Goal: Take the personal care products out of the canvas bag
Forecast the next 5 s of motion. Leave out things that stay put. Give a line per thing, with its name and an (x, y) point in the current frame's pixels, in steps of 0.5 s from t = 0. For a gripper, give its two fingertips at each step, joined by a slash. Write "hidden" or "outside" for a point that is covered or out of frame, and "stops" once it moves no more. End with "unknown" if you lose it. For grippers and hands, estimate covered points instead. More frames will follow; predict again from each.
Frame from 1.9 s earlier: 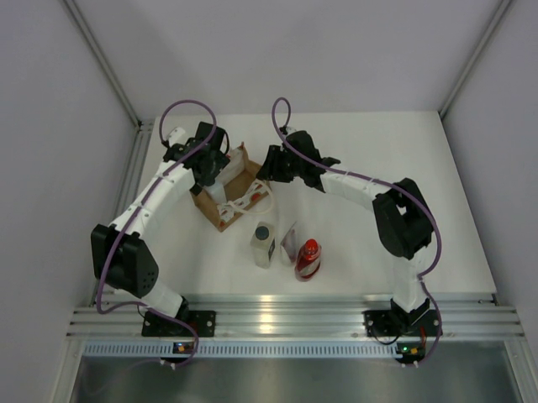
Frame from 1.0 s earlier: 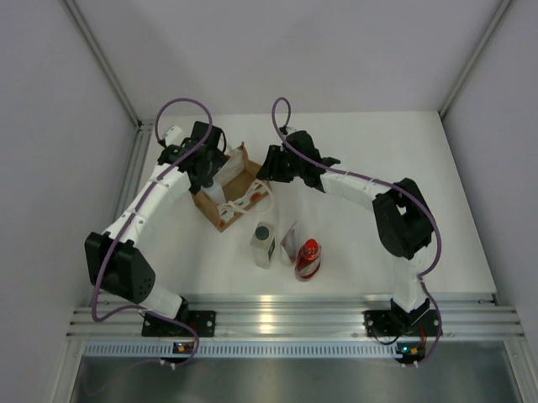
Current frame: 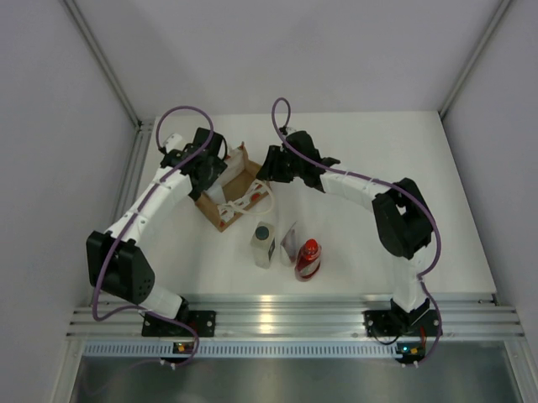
robot's left gripper: (198, 191)/(216, 172) (197, 188)/(215, 167) (198, 187)/(216, 166) (199, 189)/(217, 169) (201, 187)/(218, 167) (200, 188)/(218, 168) (194, 186)/(213, 167) (194, 183)/(213, 165) (194, 184)/(213, 166) (197, 191)/(216, 174) (203, 195)/(220, 182)

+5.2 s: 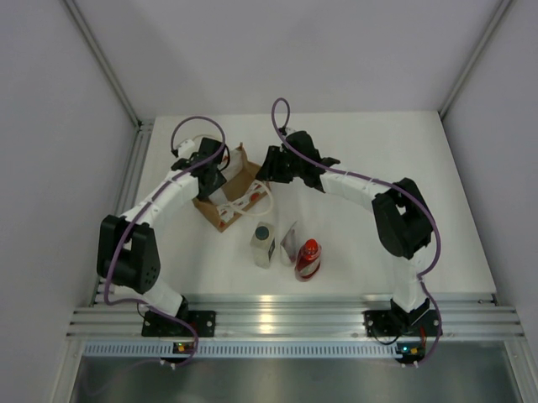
white bottle with dark cap: (218, 197) (220, 193) (222, 182) (224, 172) (223, 178) (226, 215) (232, 233) (231, 235) (234, 247) stops
robot's left gripper: (204, 194)/(216, 185) (207, 188)/(220, 181) (210, 173)/(225, 168) (208, 156)/(225, 154) (199, 166)/(216, 170) (210, 203)/(224, 208) (217, 222)/(232, 226) (223, 226)/(240, 227) (223, 239)/(240, 238) (218, 234)/(249, 231) (186, 197)/(218, 187)
robot's right gripper: (257, 177)/(265, 178) (256, 177)/(264, 178) (255, 176)/(263, 177) (253, 175)/(262, 177) (248, 168)/(261, 172) (248, 152)/(269, 158) (293, 139)/(316, 141) (334, 153)/(362, 150) (353, 160)/(383, 154) (352, 160)/(383, 156) (365, 160)/(399, 162)

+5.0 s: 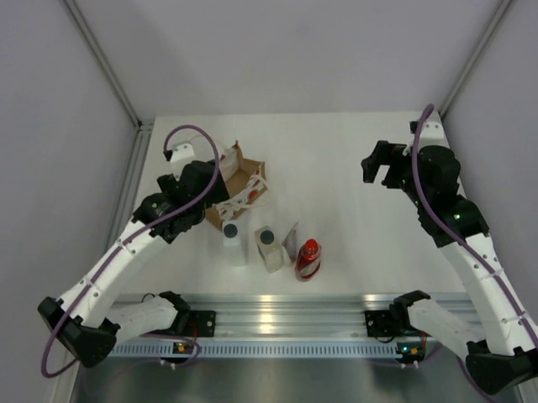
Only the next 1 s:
robot's left gripper: (186, 197)/(218, 187) (136, 203)/(168, 185) (135, 223)/(167, 206)
robot's right gripper: (365, 160)/(399, 162) (389, 174)/(426, 176) (394, 187)/(433, 189)

